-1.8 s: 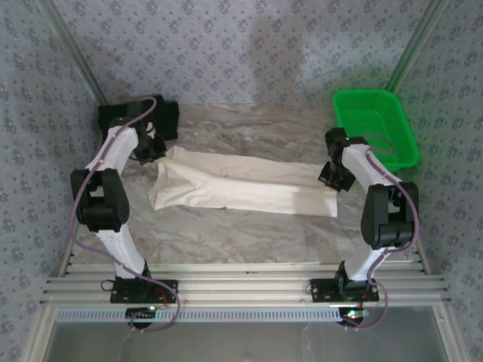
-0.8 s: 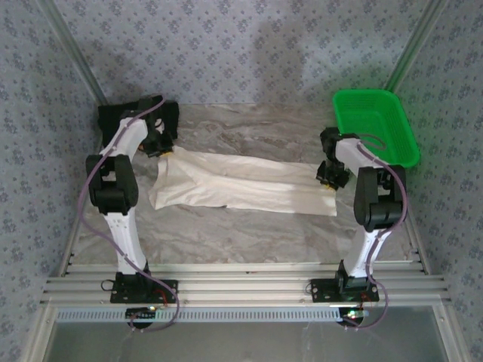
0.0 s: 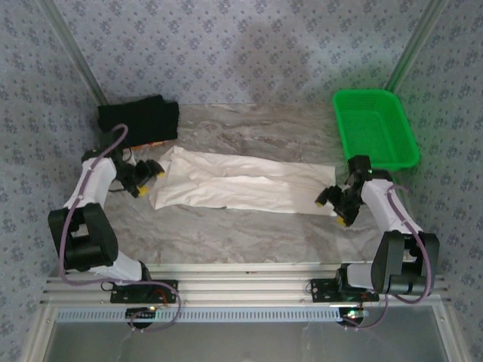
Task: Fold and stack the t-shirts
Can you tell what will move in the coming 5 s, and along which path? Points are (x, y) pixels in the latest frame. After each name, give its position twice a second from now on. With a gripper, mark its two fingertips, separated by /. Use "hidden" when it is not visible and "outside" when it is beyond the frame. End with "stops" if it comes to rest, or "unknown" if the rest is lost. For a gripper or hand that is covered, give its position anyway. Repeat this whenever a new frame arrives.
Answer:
cream t-shirt with dark print: (240, 183) (240, 183) (239, 183) (235, 185) (233, 186) (234, 191) (234, 200) stops
robot's left gripper: (149, 189)/(162, 175) (157, 199)/(167, 187) (163, 195)/(164, 194) (156, 203)/(156, 203) (156, 205)/(157, 205) (156, 214)/(156, 214) (139, 212)/(151, 200) (188, 213)/(192, 211) (197, 202)/(199, 201) (201, 178)/(204, 178) (194, 176)/(208, 170)
robot's right gripper: (320, 205)/(336, 219) (320, 215)/(334, 227) (330, 220)/(334, 224) (336, 217)/(337, 218) (325, 208)/(332, 215) (333, 218)/(333, 218) (332, 210)/(343, 222) (310, 191)/(329, 207) (307, 187)/(327, 203) (306, 188)/(326, 204) (312, 209)/(315, 212)

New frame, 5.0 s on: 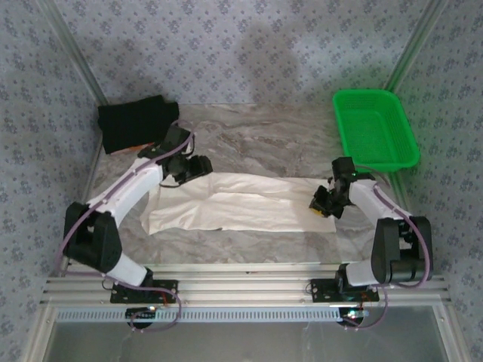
cream t-shirt with dark print: (235, 202) (235, 202) (235, 202) (235, 201) (235, 201) (238, 202) (240, 203) (242, 203) (248, 195) (255, 188) (259, 184)
robot's left gripper: (194, 176)/(208, 170) (181, 197)/(197, 189) (173, 205)/(189, 197) (172, 205)/(188, 197) (169, 208)/(186, 199) (157, 218)/(172, 206) (149, 220)/(163, 207) (173, 204)/(188, 194) (178, 186)/(192, 178) (194, 148)/(208, 143) (215, 131)/(228, 124)
robot's right gripper: (312, 209)/(315, 211) (314, 210)/(314, 210) (320, 192)/(322, 193) (322, 185)/(330, 191) (311, 179)/(320, 185) (315, 191)/(318, 192) (321, 197)/(326, 199) (312, 188)/(317, 189) (317, 209)/(319, 209) (318, 225)/(320, 226) (308, 232)/(314, 235)

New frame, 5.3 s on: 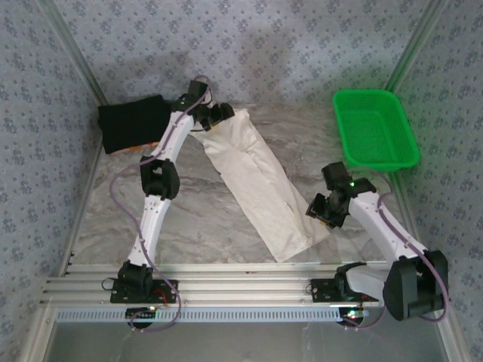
cream t-shirt with dark print: (260, 184) (258, 184) (257, 184) (250, 184) (243, 184) (235, 183) stops
robot's left gripper: (218, 124)/(231, 115) (221, 152)/(237, 144) (220, 169)/(235, 162) (212, 157)/(228, 151) (194, 169)/(211, 161) (210, 243)/(228, 237) (219, 248)/(233, 241) (226, 255)/(240, 249) (226, 254)/(230, 253) (235, 251)/(235, 251) (223, 249)/(223, 249)
robot's right gripper: (311, 216)/(321, 222) (305, 212)/(313, 216) (299, 223)/(307, 226) (274, 234)/(281, 237) (264, 231)/(278, 236) (283, 244)/(297, 250) (283, 243)/(297, 248) (284, 244)/(297, 249) (282, 244)/(295, 250) (281, 246)/(289, 250) (280, 247)/(280, 247)

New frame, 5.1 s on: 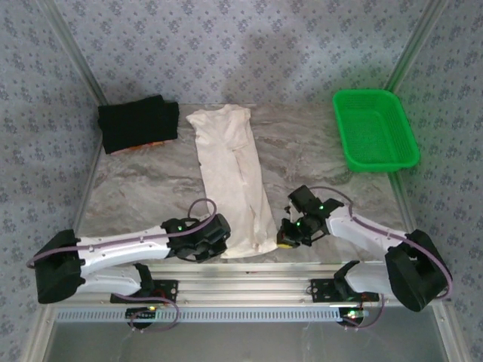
cream t-shirt with dark print: (232, 183) (226, 167) (224, 159) (224, 157) stops
robot's left gripper: (221, 248)/(221, 248) (209, 220)/(209, 220) (195, 197)/(195, 197) (196, 178)/(196, 178) (196, 168)/(196, 168) (200, 164)/(200, 164) (185, 148)/(198, 138) (187, 204)/(201, 192) (186, 217)/(197, 205) (194, 210)/(203, 198) (199, 203)/(206, 192)
robot's right gripper: (278, 244)/(279, 244) (267, 214)/(267, 214) (255, 178)/(256, 178) (255, 163)/(256, 163) (255, 159)/(255, 160) (257, 157)/(258, 157) (260, 139)/(268, 142) (256, 188)/(267, 193) (258, 196)/(271, 203) (253, 189)/(264, 197) (250, 188)/(260, 195)

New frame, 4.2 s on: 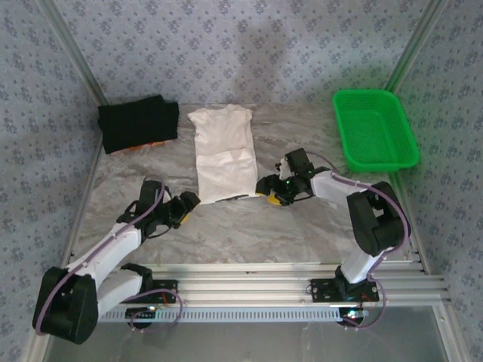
cream t-shirt with dark print: (224, 154) (224, 154) (224, 154) (224, 154) (224, 165) (224, 178) (224, 177) (225, 175) (227, 172) (228, 167) (229, 162)
robot's left gripper: (189, 214)/(199, 201) (195, 209)/(204, 197) (200, 201)/(206, 191) (205, 198)/(205, 198) (201, 204)/(201, 204) (199, 228)/(199, 228) (194, 208)/(194, 208) (190, 188)/(190, 188) (191, 170)/(191, 170) (191, 157)/(191, 157) (191, 153)/(191, 153)
robot's right gripper: (256, 193)/(268, 200) (251, 188)/(262, 195) (249, 188)/(259, 194) (251, 192)/(252, 192) (254, 198)/(255, 198) (254, 233)/(255, 234) (254, 211)/(255, 211) (253, 181)/(253, 182) (251, 159)/(251, 159) (250, 148)/(250, 148) (248, 139)/(248, 139)

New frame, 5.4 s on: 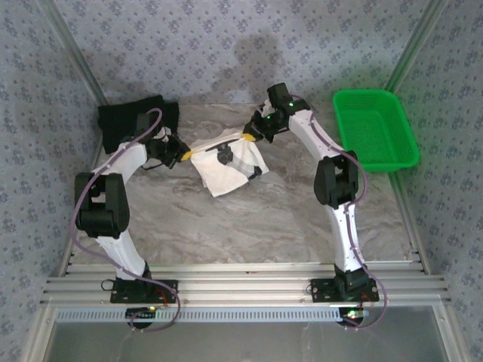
cream t-shirt with dark print: (229, 161) (228, 158) (225, 154) (223, 153) (223, 153) (223, 153) (223, 153) (223, 153) (223, 153) (223, 153) (228, 149)
robot's left gripper: (190, 153)/(190, 153) (190, 152)/(190, 152) (188, 144)/(188, 144) (179, 122)/(183, 109) (189, 138)/(200, 128) (148, 172)/(166, 161) (159, 199)/(177, 184) (184, 173)/(199, 159) (196, 162)/(210, 151) (198, 162)/(207, 156) (208, 151)/(209, 151)
robot's right gripper: (244, 136)/(244, 136) (243, 135)/(244, 136) (240, 129)/(241, 131) (261, 102)/(265, 112) (235, 119)/(237, 122) (237, 128)/(239, 132) (244, 111)/(251, 122) (246, 139)/(259, 145) (238, 151)/(252, 157) (254, 147)/(267, 154) (258, 151)/(271, 158)

